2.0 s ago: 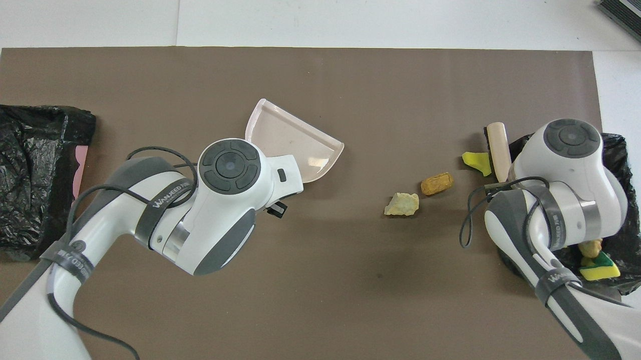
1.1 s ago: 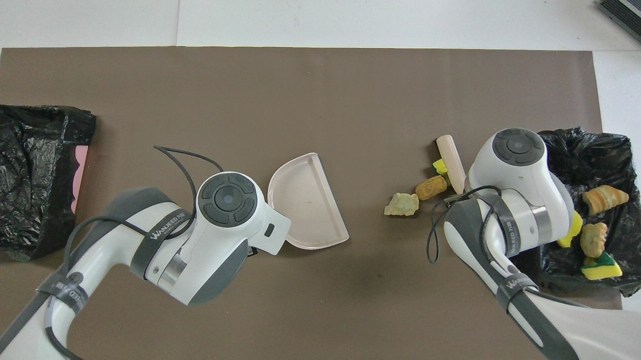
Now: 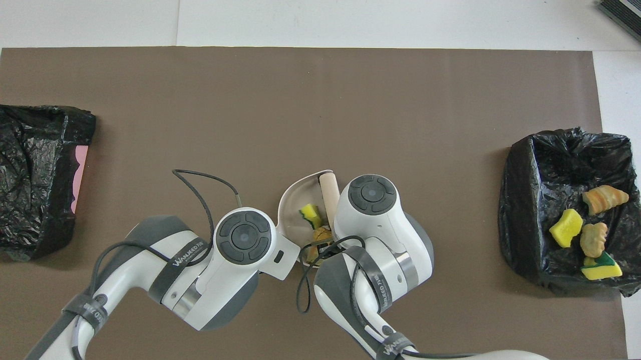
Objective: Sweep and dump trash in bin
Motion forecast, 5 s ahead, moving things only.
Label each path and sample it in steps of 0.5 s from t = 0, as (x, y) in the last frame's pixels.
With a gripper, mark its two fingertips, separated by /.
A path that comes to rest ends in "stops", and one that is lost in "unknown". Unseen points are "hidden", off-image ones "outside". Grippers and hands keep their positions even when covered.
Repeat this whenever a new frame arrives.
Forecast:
beige dustpan: (309, 221) (309, 221) (292, 213) (231, 194) (116, 177) (48, 172) hidden hidden hidden hidden (38, 185)
beige hand brush: (337, 230) (343, 219) (374, 214) (369, 234) (325, 265) (299, 285) (298, 292) stops
yellow-green sponge piece: (311, 214) (300, 217) (282, 208) (222, 187) (108, 171) (38, 167) hidden hidden hidden hidden hidden
golden-brown nugget: (322, 237) (320, 237) (302, 231) (243, 214) (131, 201) (63, 198) hidden (10, 193) (31, 188) stops
pale pastry piece: (314, 253) (314, 254) (293, 246) (228, 228) (114, 217) (46, 216) hidden hidden (24, 225) stops
robot's left gripper: (253, 246)/(250, 233) (253, 243)/(250, 231) (245, 238)/(243, 225) (168, 205)/(167, 192) (39, 189)/(38, 173) outside outside outside outside outside outside
robot's right gripper: (352, 252)/(342, 255) (350, 245)/(340, 246) (386, 238)/(375, 240) (391, 266)/(379, 267) (336, 295)/(325, 297) (299, 312)/(289, 313) (300, 313)/(279, 314) (312, 303)/(270, 304) (356, 265)/(309, 269) (428, 206)/(381, 216) (523, 164)/(474, 175)

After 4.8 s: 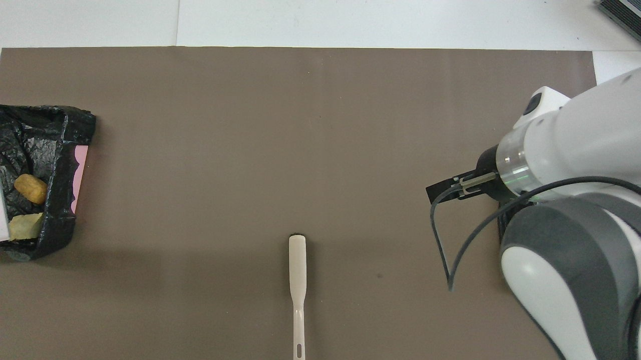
beige dustpan: (1, 205) (77, 165) (169, 136) (252, 124) (289, 125) (303, 128) stops
robot's left gripper: outside outside (132, 191)/(118, 183) (258, 181)/(245, 179) (295, 172)/(283, 171) (306, 174)/(294, 174) (313, 167)/(282, 167) (259, 162)/(215, 157) (151, 175)/(95, 168) (64, 183)/outside (57, 173)/outside
robot's right gripper: (476, 184)/(429, 197) (563, 152)/(511, 159) (615, 161)/(560, 162) (625, 163)/(570, 163) (621, 164)/(565, 165) (621, 177)/(565, 176) stops

